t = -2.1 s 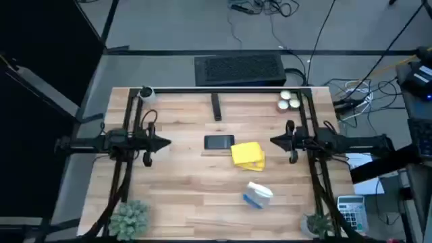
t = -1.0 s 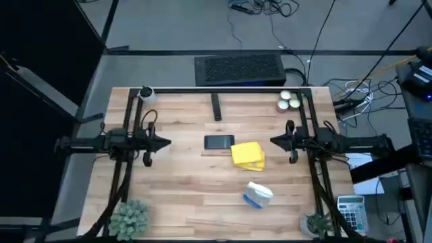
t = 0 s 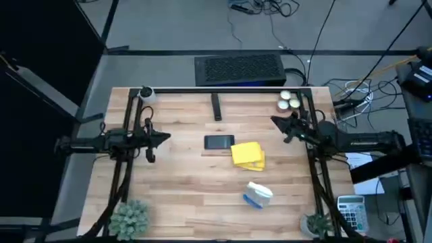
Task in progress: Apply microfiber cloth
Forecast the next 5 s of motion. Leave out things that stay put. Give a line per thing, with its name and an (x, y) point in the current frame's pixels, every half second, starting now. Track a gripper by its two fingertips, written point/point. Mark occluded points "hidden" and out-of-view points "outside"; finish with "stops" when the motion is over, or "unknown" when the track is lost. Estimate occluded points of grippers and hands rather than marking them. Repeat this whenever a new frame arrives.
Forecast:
black smartphone: (219, 142) (219, 142) (219, 142) (219, 142) (222, 141) (225, 132) (229, 121) (232, 118) (234, 115) (231, 118) (219, 131)
left gripper: (171, 136)/(171, 134) (177, 140)/(177, 138) (186, 143)/(186, 141) (198, 146)/(198, 143) (207, 145)/(207, 142) (208, 142)/(208, 140) (210, 135)/(210, 132) (215, 129)/(214, 123) (220, 122)/(218, 113) (221, 122)/(217, 113) (213, 132)/(211, 125)
right gripper: (271, 116)/(271, 118) (249, 128)/(250, 132) (235, 136)/(237, 141) (232, 137)/(235, 142) (229, 137)/(232, 142) (230, 130)/(232, 135) (234, 120)/(235, 124) (236, 116)/(235, 121) (238, 112)/(235, 117) (245, 118)/(242, 124) (261, 140)/(260, 147)

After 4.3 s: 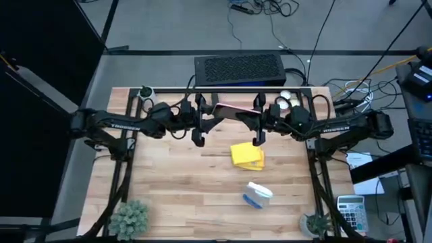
black smartphone: (236, 113) (224, 126) (213, 139) (213, 155) (223, 174) (230, 184) (229, 157) (238, 143) (236, 146) stops
left gripper: (223, 118)/(220, 107) (216, 128)/(214, 120) (209, 137)/(207, 133) (212, 152)/(210, 149) (222, 171)/(220, 168) (229, 180)/(227, 177) (230, 154)/(229, 152) (239, 140)/(238, 137) (238, 143)/(236, 140) stops
right gripper: (239, 110)/(236, 115) (255, 131)/(253, 138) (271, 152)/(270, 161) (274, 169)/(273, 180) (268, 184)/(267, 194) (265, 195)/(263, 205) (268, 193)/(267, 203) (269, 187)/(270, 197) (268, 179)/(270, 195) (268, 184)/(267, 200) (265, 185)/(264, 201)

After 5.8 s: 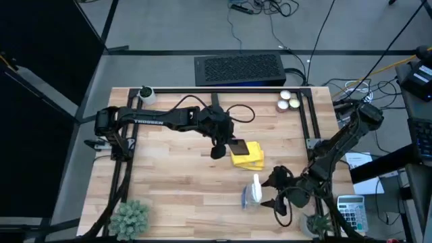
black smartphone: (236, 146) (236, 146) (235, 147) (238, 148) (244, 149) (250, 150) (253, 148) (254, 145) (253, 144) (250, 144) (244, 144)
left gripper: (238, 143)/(236, 140) (237, 143)/(236, 140) (236, 144)/(235, 141) (239, 144)/(238, 141) (244, 145)/(243, 141) (248, 146)/(248, 142) (252, 144)/(251, 140) (252, 141)/(251, 137) (251, 140)/(250, 136) (249, 140)/(248, 137) (245, 141)/(244, 138)
right gripper: (261, 186)/(260, 204) (265, 184)/(266, 205) (260, 179)/(261, 202) (256, 176)/(257, 200) (254, 176)/(254, 199) (252, 175)/(252, 197) (251, 175)/(250, 195) (251, 173)/(249, 193) (250, 174)/(248, 191) (250, 178)/(250, 194) (251, 182)/(253, 201)

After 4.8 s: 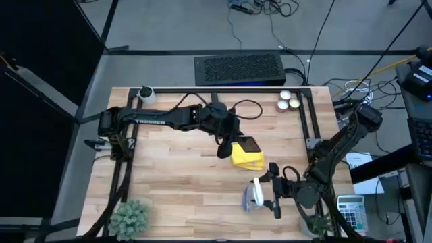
clear spray bottle: (253, 196) (254, 197) (256, 195) (260, 191) (269, 187) (272, 185) stops
right gripper: (250, 182)/(253, 200) (252, 182)/(254, 201) (254, 181)/(255, 199) (257, 178)/(258, 195) (266, 179)/(267, 195) (271, 176)/(273, 192) (274, 172)/(275, 187) (276, 168)/(277, 182) (283, 170)/(282, 184) (279, 169)/(278, 183) (267, 163)/(266, 178)

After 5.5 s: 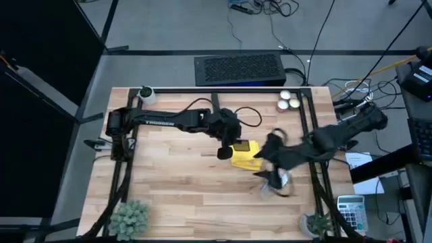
black smartphone: (238, 145) (229, 147) (229, 147) (228, 147) (225, 146) (225, 146) (221, 144) (216, 139) (223, 136) (234, 129) (242, 124)
yellow microfiber cloth: (246, 155) (246, 155) (246, 155) (246, 155) (246, 155) (246, 155) (246, 155) (245, 156) (242, 152) (241, 140) (239, 130)
clear spray bottle: (275, 184) (275, 184) (283, 189) (287, 190) stops
left gripper: (241, 142)/(240, 140) (233, 145)/(232, 142) (233, 145)/(232, 142) (232, 145)/(232, 142) (228, 144)/(228, 141) (228, 144)/(227, 141) (224, 142)/(224, 139) (220, 138)/(219, 135) (225, 135)/(224, 132) (232, 129)/(232, 125) (236, 125)/(237, 120)
right gripper: (254, 157)/(253, 173) (245, 162)/(246, 177) (252, 162)/(257, 179) (256, 174)/(256, 188) (253, 167)/(255, 181) (254, 150)/(250, 165) (249, 144)/(246, 158) (244, 150)/(243, 158) (242, 150)/(241, 154) (244, 138)/(242, 142) (244, 128)/(242, 133)

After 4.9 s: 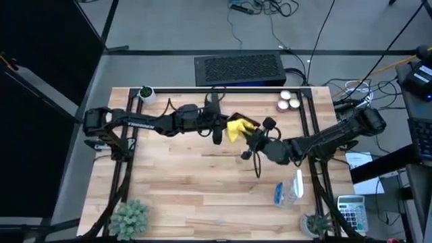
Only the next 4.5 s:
black smartphone: (242, 124) (240, 125) (236, 133) (237, 134) (236, 131) stops
yellow microfiber cloth: (240, 130) (239, 129) (242, 122) (243, 122) (232, 125) (238, 128) (239, 133) (240, 137) (230, 133) (243, 137)
right gripper: (245, 128)/(242, 132) (244, 127)/(242, 131) (247, 123)/(243, 127) (247, 123)/(244, 129) (236, 128)/(233, 133) (242, 130)/(239, 135) (244, 133)/(240, 138) (245, 137)/(242, 141) (234, 132)/(230, 137) (248, 137)/(244, 141)

